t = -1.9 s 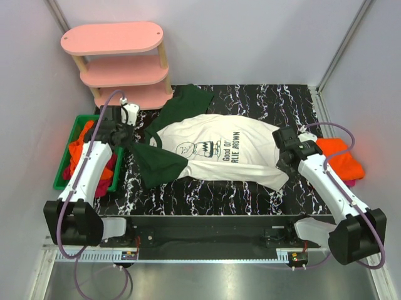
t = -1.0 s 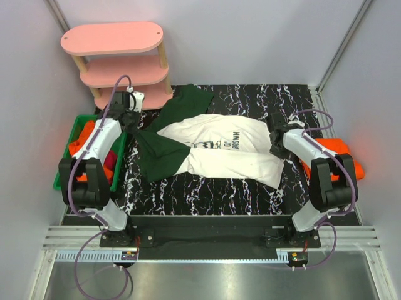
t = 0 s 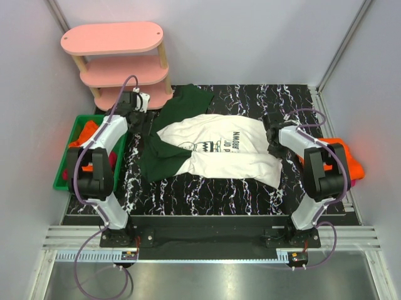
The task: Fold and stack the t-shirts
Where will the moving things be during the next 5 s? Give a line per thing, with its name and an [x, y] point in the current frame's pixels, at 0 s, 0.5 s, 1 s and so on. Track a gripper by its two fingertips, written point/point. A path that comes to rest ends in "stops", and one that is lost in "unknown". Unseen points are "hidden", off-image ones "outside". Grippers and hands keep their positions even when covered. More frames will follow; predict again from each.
robot's left gripper: [129, 129]/[146, 133] [124, 126]/[146, 133] [134, 153]/[153, 161] [138, 166]/[156, 174] [136, 169]/[155, 176] [135, 169]/[153, 177] [133, 171]/[152, 179] [132, 173]/[151, 181] [146, 171]/[156, 175] [150, 176]/[151, 177] [150, 178]/[150, 178]
robot's right gripper: [278, 156]/[282, 158] [276, 154]/[288, 161] [266, 176]/[277, 182] [270, 183]/[281, 190] [271, 186]/[279, 190] [271, 184]/[280, 190] [271, 184]/[275, 186] [271, 184]/[275, 186] [271, 184]/[276, 186] [271, 184]/[275, 186] [272, 179]/[282, 184]

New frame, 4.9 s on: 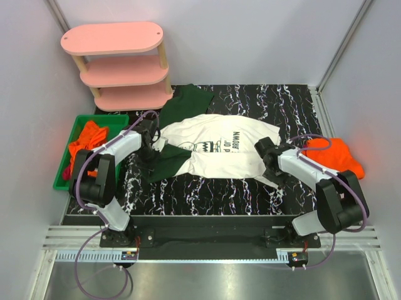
white and green printed t-shirt: [209, 141] [209, 141] [209, 141] [209, 142] [208, 145] [207, 148] stops
robot's left gripper: [150, 178]/[150, 178] [150, 178]/[150, 178] [149, 178]/[149, 178] [148, 177]/[148, 177] [136, 175]/[136, 175] [133, 176]/[133, 176] [130, 175]/[130, 175] [124, 171]/[142, 175] [138, 154]/[153, 156] [146, 137]/[161, 139] [145, 153]/[157, 156]
robot's right gripper: [272, 180]/[282, 185] [272, 180]/[282, 185] [271, 182]/[279, 186] [273, 183]/[273, 183] [275, 187]/[275, 187] [280, 190]/[280, 190] [284, 189]/[284, 189] [279, 181]/[289, 188] [273, 165]/[282, 170] [264, 142]/[272, 144] [248, 147]/[256, 148]

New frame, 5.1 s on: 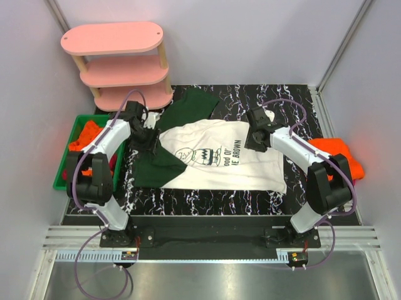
robot's left gripper: [145, 154]/[156, 156] [151, 160]/[158, 162] [155, 162]/[155, 162] [160, 132]/[160, 132] [177, 133]/[177, 133] [172, 132]/[185, 137] [157, 140]/[174, 147] [154, 159]/[170, 166] [150, 166]/[166, 172] [150, 166]/[166, 171] [150, 127]/[169, 130]
robot's right gripper: [248, 147]/[256, 149] [251, 150]/[258, 151] [251, 150]/[258, 152] [251, 151]/[259, 153] [253, 157]/[261, 158] [254, 161]/[262, 162] [254, 166]/[260, 167] [252, 173]/[258, 176] [257, 171]/[264, 174] [263, 169]/[269, 173] [263, 138]/[272, 142]

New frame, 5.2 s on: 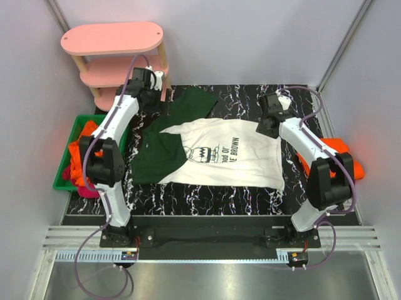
white and green printed t-shirt: [207, 147] [207, 147] [207, 147] [207, 150] [207, 161] [206, 169] stops
robot's left gripper: [151, 112]/[169, 115] [152, 124]/[170, 127] [151, 142]/[168, 145] [151, 155]/[166, 160] [147, 170]/[161, 177] [145, 175]/[159, 182] [159, 98]/[176, 105] [168, 114]/[182, 121] [170, 120]/[180, 126] [175, 125]/[175, 125] [170, 145]/[170, 145]
robot's right gripper: [262, 131]/[270, 134] [258, 126]/[265, 127] [256, 141]/[263, 142] [256, 148]/[262, 151] [260, 161]/[267, 164] [262, 170]/[269, 173] [259, 124]/[268, 127] [260, 131]/[269, 134] [260, 137]/[269, 139] [260, 141]/[268, 143] [258, 144]/[266, 147]

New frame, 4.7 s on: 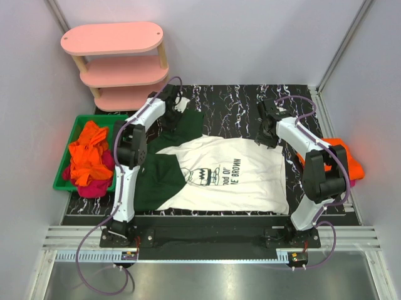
robot's left gripper: [172, 133]/[172, 133] [170, 148]/[170, 148] [166, 119]/[175, 122] [162, 123]/[170, 124] [164, 124]/[164, 124] [162, 119]/[162, 119] [161, 126]/[161, 126] [159, 136]/[159, 136] stops
robot's right gripper: [260, 144]/[268, 146] [258, 146]/[265, 149] [257, 146]/[265, 148] [257, 145]/[265, 148] [257, 145]/[265, 148] [259, 145]/[267, 148] [263, 144]/[270, 148] [272, 147]/[278, 150] [275, 150]/[275, 150] [277, 157]/[277, 157] [271, 162]/[271, 162]

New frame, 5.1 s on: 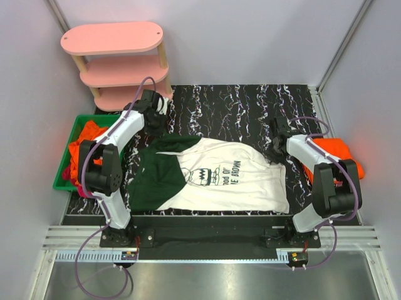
white and green printed t-shirt: [207, 176] [207, 175] [207, 175] [208, 175] [210, 175] [211, 175] [211, 175] [211, 175] [211, 175] [212, 172] [217, 159]
robot's left gripper: [161, 138]/[161, 138] [161, 140]/[161, 140] [161, 140]/[161, 140] [161, 141]/[161, 141] [162, 142]/[162, 142] [162, 142]/[162, 142] [162, 142]/[162, 142] [163, 142]/[163, 142] [163, 142]/[163, 142] [163, 142]/[163, 142] [159, 119]/[159, 119]
robot's right gripper: [270, 162]/[270, 162] [267, 162]/[272, 165] [272, 156]/[278, 159] [278, 157]/[283, 160] [282, 152]/[289, 156] [284, 146]/[291, 151] [284, 142]/[291, 146] [282, 143]/[289, 147] [282, 146]/[288, 151] [284, 148]/[284, 148] [292, 121]/[292, 121]

